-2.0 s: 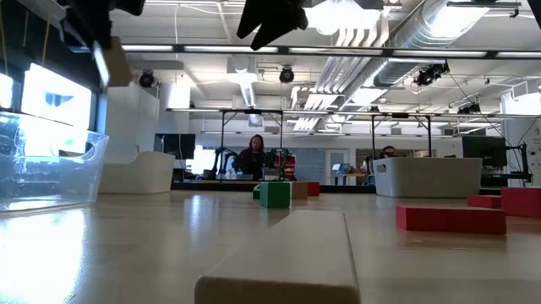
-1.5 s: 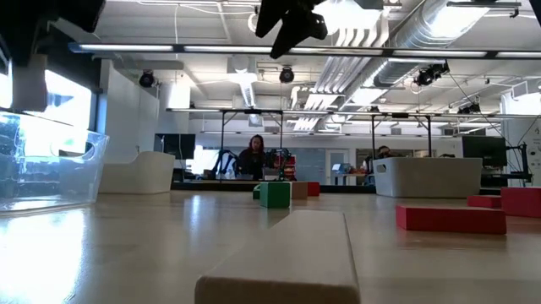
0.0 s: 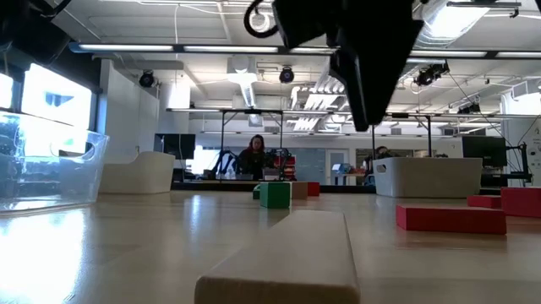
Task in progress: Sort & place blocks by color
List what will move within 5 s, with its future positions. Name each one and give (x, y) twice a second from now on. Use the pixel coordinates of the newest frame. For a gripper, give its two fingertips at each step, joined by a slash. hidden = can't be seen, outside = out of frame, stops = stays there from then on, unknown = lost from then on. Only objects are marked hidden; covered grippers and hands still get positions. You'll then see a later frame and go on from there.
long flat red block: (451, 220) (451, 220) (451, 220) (443, 218) (384, 189) (299, 127) (252, 81) (252, 87) (252, 92) (247, 98) (238, 104)
robot's left gripper: outside outside outside outside (5, 76)/(23, 48) (117, 56)/(136, 30) (163, 66)/(178, 44) (204, 83)/(217, 62) (231, 98)/(243, 77) (244, 103)/(254, 83) (250, 92)/(252, 87)
robot's right gripper: (379, 126)/(367, 132) (440, 176)/(415, 182) (504, 226)/(462, 221) (482, 240)/(459, 233) (427, 211)/(418, 210) (313, 131)/(315, 139) (259, 90)/(263, 95) (249, 92)/(254, 96) (256, 101)/(261, 105) stops

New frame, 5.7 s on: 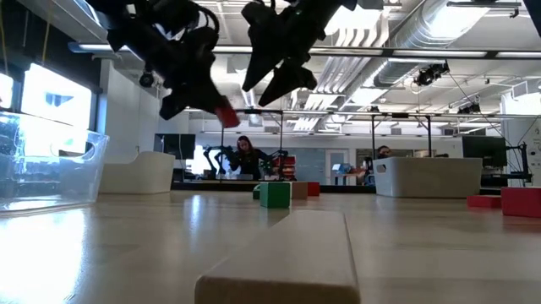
long flat red block: (226, 113) (168, 123) (142, 136) (128, 146) hidden hidden hidden hidden hidden hidden hidden
green cube: (275, 195) (275, 195) (275, 195) (275, 195) (275, 195) (275, 195) (276, 195) (283, 194) (325, 183) (379, 167) (410, 128)
robot's left gripper: (221, 113)/(223, 110) (164, 119)/(166, 119) (138, 131)/(140, 131) (124, 145)/(127, 146) (121, 148)/(129, 150) (141, 110)/(149, 108) (144, 84)/(152, 79) (144, 84)/(152, 79) (147, 82)/(154, 77) (150, 81)/(157, 75) (172, 63)/(178, 58)
robot's right gripper: (245, 91)/(259, 105) (248, 95)/(255, 108) (252, 116)/(252, 125) (263, 137)/(258, 144) (269, 153)/(262, 156) (273, 184)/(266, 184) (277, 203)/(271, 201) (285, 204)/(286, 206) (328, 191)/(330, 189) (383, 172)/(382, 167) (413, 133)/(413, 127)

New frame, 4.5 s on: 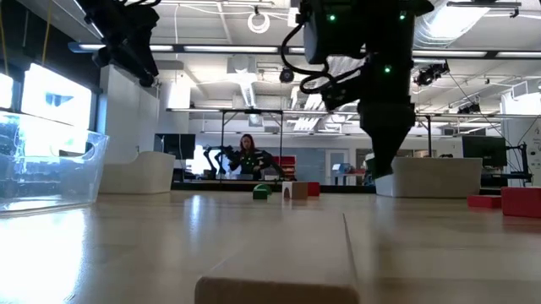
green cube: (379, 167) (410, 128) (413, 137) (417, 146) (420, 155) hidden hidden hidden hidden hidden hidden
robot's left gripper: (150, 81)/(157, 75) (172, 63)/(178, 58) (186, 41)/(192, 36) (186, 41)/(192, 36) (184, 41)/(190, 37) (181, 41)/(188, 38) stops
robot's right gripper: (383, 172)/(382, 167) (413, 133)/(413, 127) (416, 112)/(420, 107) (410, 124)/(416, 121) (413, 163)/(420, 161) (404, 165)/(418, 162) (394, 137)/(411, 139) (397, 126)/(419, 133) (444, 126)/(474, 130) (502, 145)/(539, 145) (517, 167)/outside

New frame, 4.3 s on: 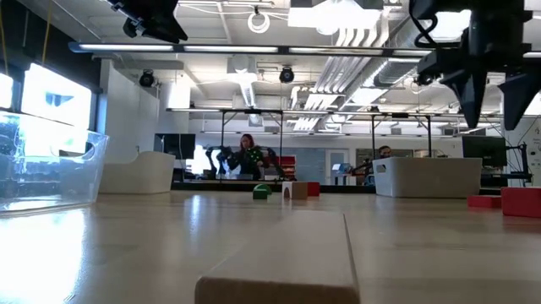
notched wooden block: hidden hidden hidden hidden (523, 175) (435, 130) (361, 88) (307, 49) (292, 40) (301, 48) (307, 53)
robot's left gripper: (180, 42)/(187, 39) (180, 42)/(187, 39) (180, 42)/(187, 39) (180, 42)/(187, 39) (183, 41)/(190, 37) (191, 36)/(196, 28) (182, 52)/(188, 33) (186, 42)/(192, 17) (203, 50)/(214, 24) (230, 52)/(242, 25) (254, 59)/(268, 32)
robot's right gripper: (476, 128)/(511, 129) (517, 166)/outside (530, 184)/outside outside (513, 184)/(519, 183) (422, 137)/(428, 137) (338, 90)/(342, 94) (290, 48)/(293, 52) (281, 39)/(282, 42) (291, 47)/(292, 49) (299, 57)/(299, 59)

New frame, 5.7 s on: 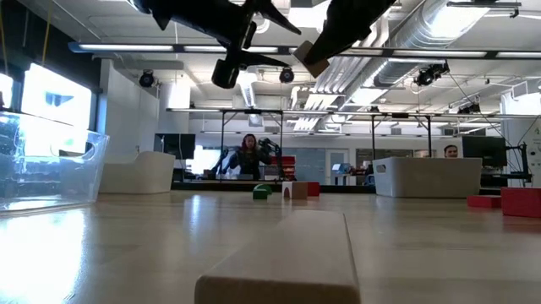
notched wooden block: (311, 59) (310, 61) (307, 59) (298, 66) (291, 59) (292, 61) (292, 62) (277, 68) (239, 83) (161, 87) (80, 91)
robot's left gripper: (288, 64)/(299, 35) (287, 67)/(299, 39) (283, 66)/(297, 40) (284, 65)/(297, 39) (280, 71)/(294, 45) (282, 66)/(292, 49) (285, 62)/(291, 49) (283, 64)/(290, 52) (257, 83)/(265, 72) (164, 86)/(171, 77) (62, 81)/(67, 78)
robot's right gripper: (305, 65)/(305, 66) (304, 66)/(304, 67) (302, 65)/(302, 66) (292, 70)/(292, 71) (282, 62)/(283, 63) (284, 65)/(284, 66) (283, 64)/(284, 66) (285, 64)/(287, 69) (300, 73)/(302, 79) (304, 63)/(308, 72) (305, 62)/(309, 73)

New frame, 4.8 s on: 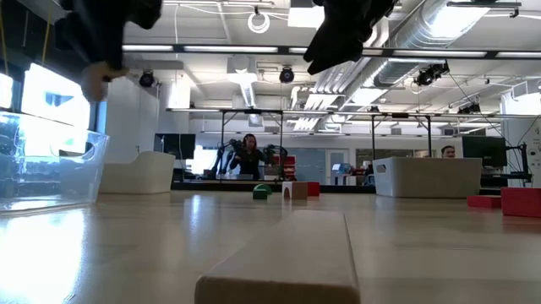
notched wooden block: (101, 81) (49, 106) (7, 127) hidden hidden hidden hidden hidden hidden hidden hidden
thick red block: (524, 202) (524, 202) (524, 202) (524, 202) (524, 202) (524, 202) (524, 202) (524, 202) (524, 202) (435, 165) (354, 120)
robot's left gripper: (110, 79)/(116, 71) (31, 94)/(33, 92) (23, 119)/(20, 117) (12, 129)/(2, 126) (9, 129)/outside (25, 112)/(11, 103) (97, 48)/(98, 27) (126, 41)/(134, 25) (134, 50)/(144, 38) (135, 57)/(148, 49) (167, 46)/(179, 28)
robot's right gripper: (305, 62)/(309, 73) (304, 59)/(310, 73) (304, 55)/(315, 74) (329, 59)/(344, 80) (395, 91)/(415, 102) (454, 126)/(473, 133) (491, 154)/(509, 156) (513, 182)/(532, 181) (521, 204)/(534, 204) (462, 182)/(471, 185) (347, 122)/(354, 129)

